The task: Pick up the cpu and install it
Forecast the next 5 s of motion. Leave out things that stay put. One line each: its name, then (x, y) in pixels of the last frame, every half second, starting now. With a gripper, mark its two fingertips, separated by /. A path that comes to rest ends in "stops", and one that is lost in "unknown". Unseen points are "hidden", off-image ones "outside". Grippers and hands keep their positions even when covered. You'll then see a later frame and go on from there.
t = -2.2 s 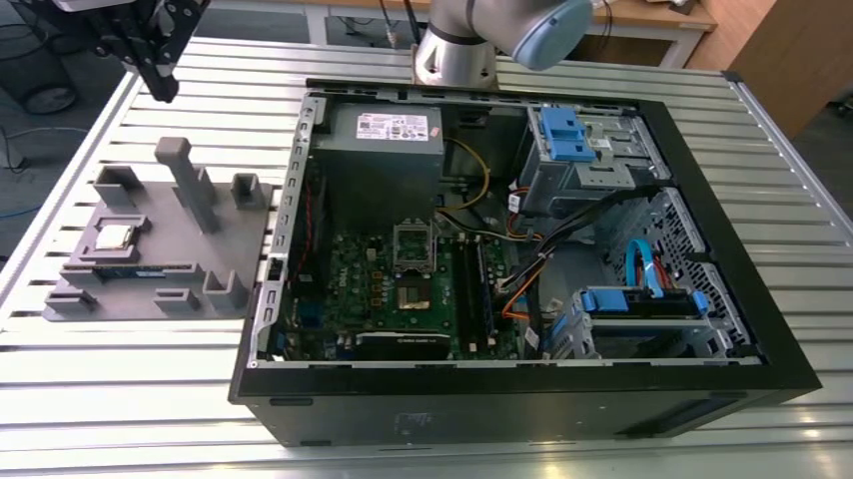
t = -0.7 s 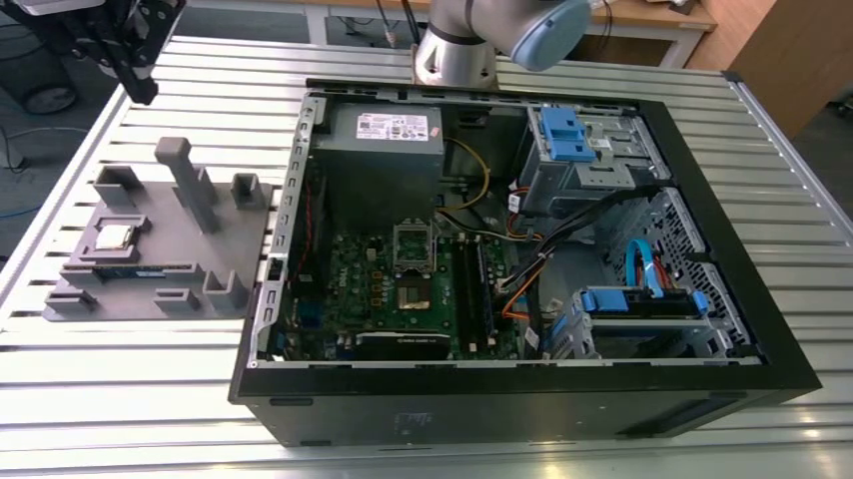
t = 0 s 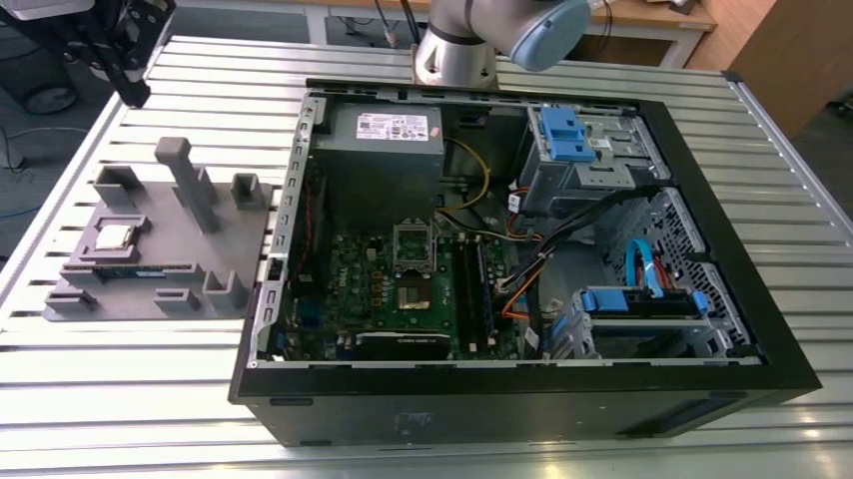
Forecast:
gripper: (150, 125)/(149, 125) (145, 126)/(145, 126) (141, 128)/(141, 128) (137, 130)/(137, 130) (135, 132)/(134, 132) (133, 134)/(133, 134) (134, 137)/(133, 137) (133, 140)/(132, 140) (132, 143)/(131, 143) (130, 146)/(130, 146) (129, 150)/(128, 150)

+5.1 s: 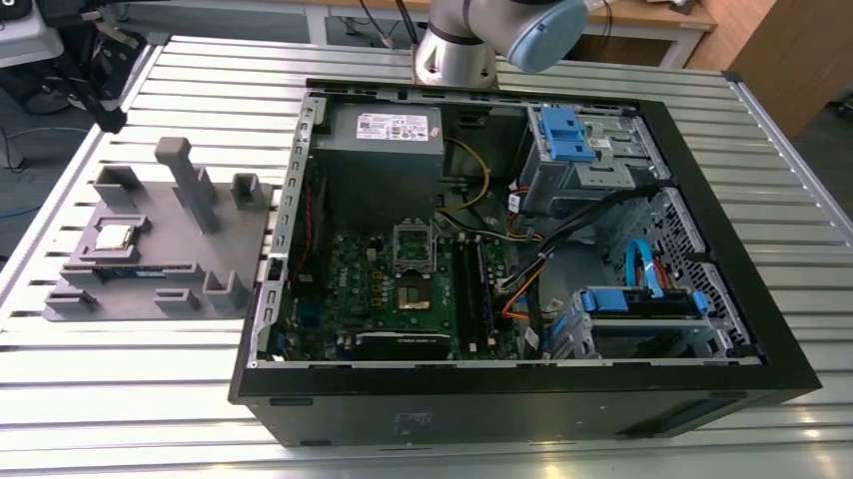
gripper: (129, 150)/(128, 150) (128, 152)/(127, 152) (127, 154)/(126, 154) (126, 156)/(125, 156) (124, 158)/(124, 158) (122, 160)/(122, 160) (120, 162)/(120, 162) (118, 163)/(118, 163) stops

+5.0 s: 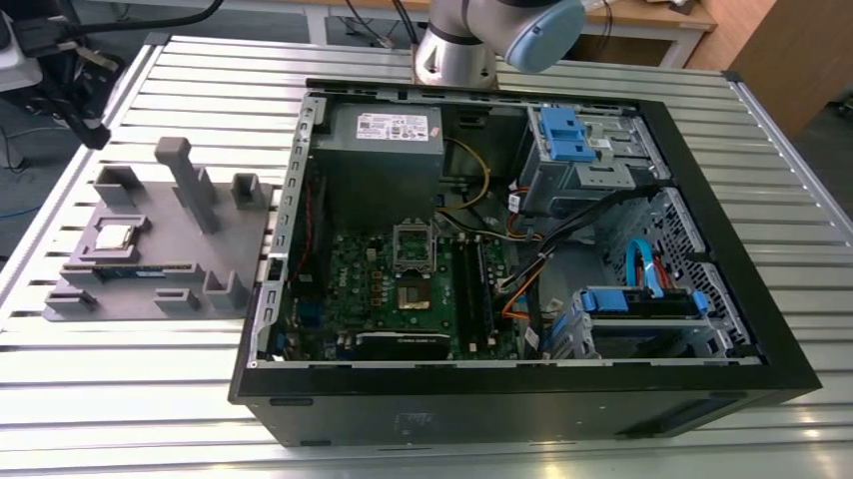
gripper: (114, 166)/(113, 166) (112, 167)/(111, 167) (111, 168)/(110, 168) (109, 169)/(108, 169) (105, 172)/(105, 172) (103, 174)/(102, 174) (101, 176)/(100, 176) stops

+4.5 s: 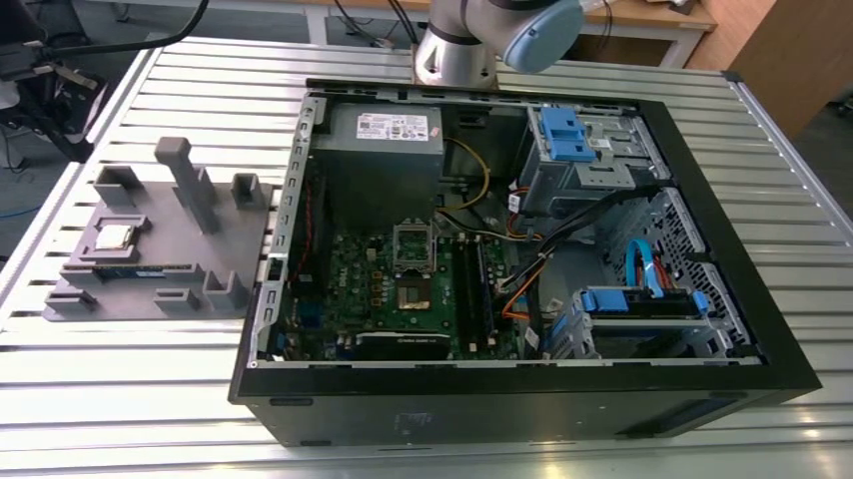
gripper: (98, 180)/(97, 180) (98, 180)/(97, 180) (98, 182)/(98, 182) (100, 187)/(99, 187) (100, 192)/(99, 192) (100, 197)/(99, 197) (100, 202)/(100, 202) (101, 206)/(100, 206) (102, 210)/(101, 210) stops

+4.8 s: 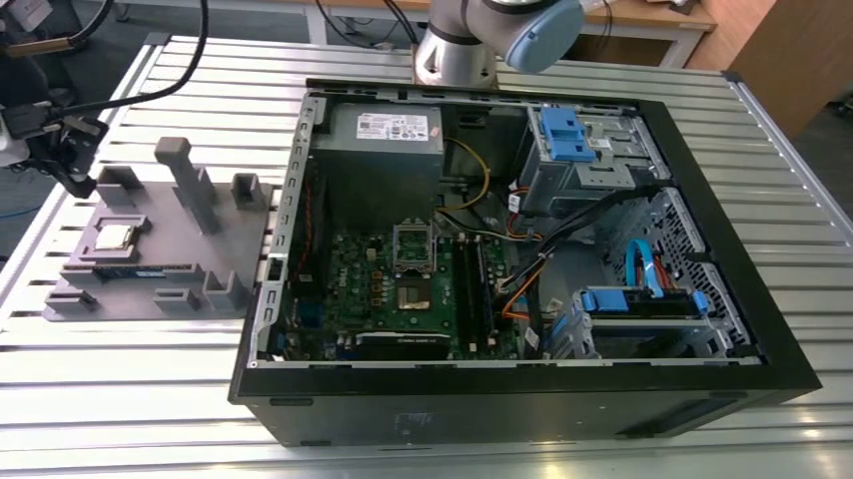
gripper: (101, 214)/(101, 214) (102, 217)/(101, 217) (102, 219)/(101, 219) (101, 221)/(101, 221) (103, 224)/(102, 224) (104, 226)/(103, 226) (105, 227)/(104, 227) (105, 229)/(104, 229) stops

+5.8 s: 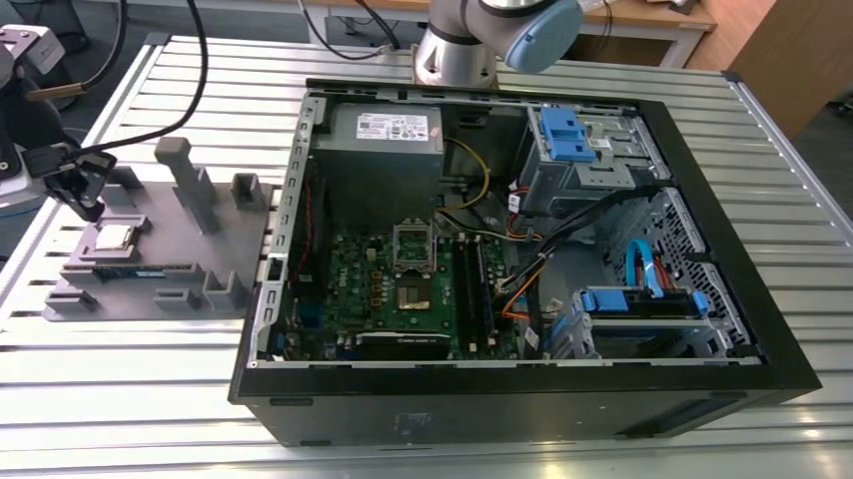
gripper: (110, 237)/(109, 237) (111, 238)/(111, 238) (114, 241)/(113, 241) (116, 244)/(115, 244) (116, 244)/(115, 244) (117, 245)/(116, 245) (119, 247)/(119, 247) (123, 249)/(122, 249) stops

